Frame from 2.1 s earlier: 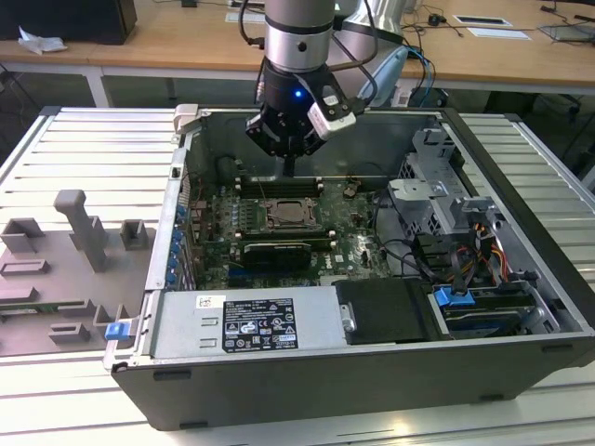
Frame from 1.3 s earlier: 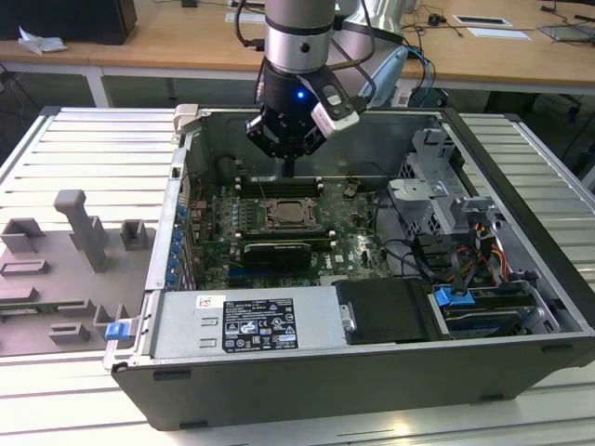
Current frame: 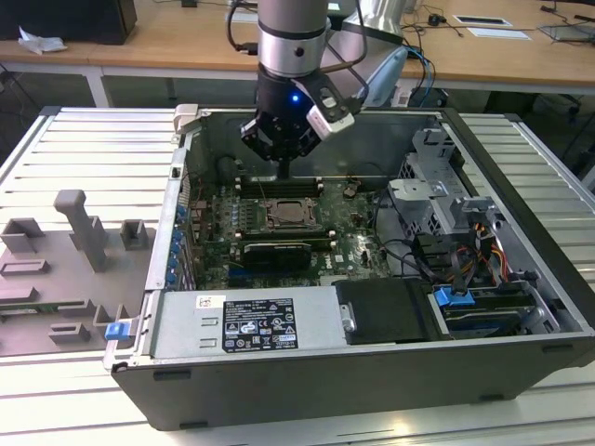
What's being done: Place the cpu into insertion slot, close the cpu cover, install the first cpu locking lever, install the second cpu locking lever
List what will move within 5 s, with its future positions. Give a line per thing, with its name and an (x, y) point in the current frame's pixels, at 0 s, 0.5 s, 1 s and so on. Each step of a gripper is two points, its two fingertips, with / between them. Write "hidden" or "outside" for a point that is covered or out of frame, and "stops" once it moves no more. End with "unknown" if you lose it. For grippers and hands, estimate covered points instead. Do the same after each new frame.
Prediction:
gripper: (280, 180)/(280, 180) (280, 182)/(279, 182) (278, 183)/(277, 183) (276, 183)/(276, 183) (271, 183)/(271, 183) (262, 184)/(261, 184) (251, 185)/(250, 185) (248, 184)/(247, 184) stops

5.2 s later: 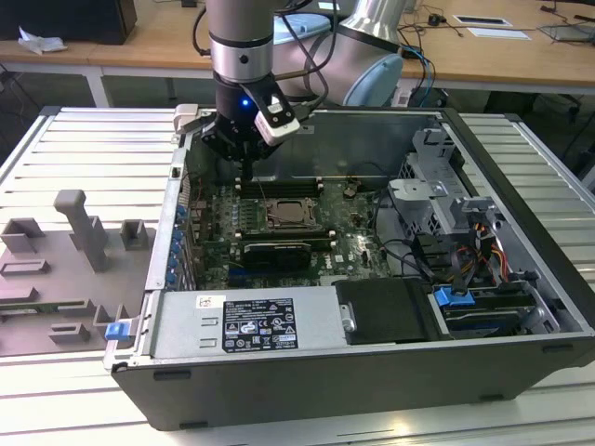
metal CPU locking lever: (261, 189) (262, 189) (262, 189) (263, 189) (264, 188) (265, 188) (267, 188) (277, 189) (284, 190) stops
gripper: (247, 180)/(247, 180) (248, 180)/(247, 180) (249, 180)/(248, 180) (252, 180)/(252, 180) (255, 180)/(255, 180) (258, 180)/(258, 180) (261, 180)/(261, 180) (269, 180)/(268, 180) (273, 180)/(272, 180) (279, 184)/(278, 185) (280, 188)/(279, 188)

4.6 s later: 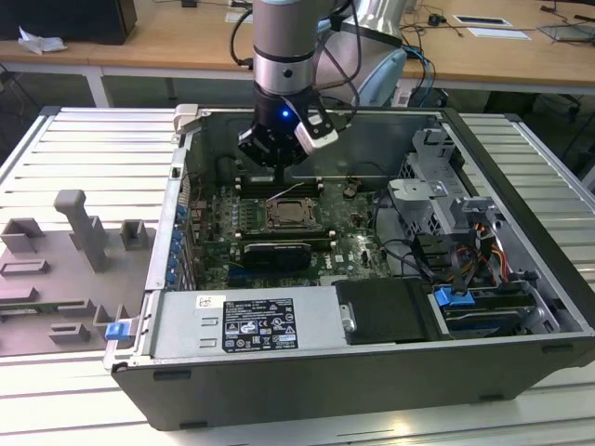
gripper: (279, 185)/(279, 186) (280, 188)/(280, 188) (282, 188)/(282, 189) (285, 188)/(284, 188) (288, 187)/(288, 187) (293, 188)/(293, 188) (295, 190)/(295, 190) (296, 193)/(296, 193) (297, 195)/(297, 195) stops

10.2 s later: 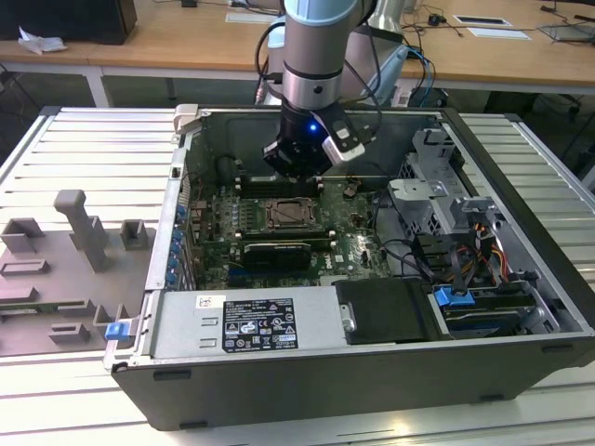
gripper: (299, 193)/(299, 193) (300, 196)/(299, 196) (300, 200)/(300, 200) (301, 198)/(300, 198) (301, 201)/(301, 201) (302, 202)/(301, 202) (302, 202)/(302, 202) (302, 206)/(302, 206) (303, 210)/(303, 210) stops

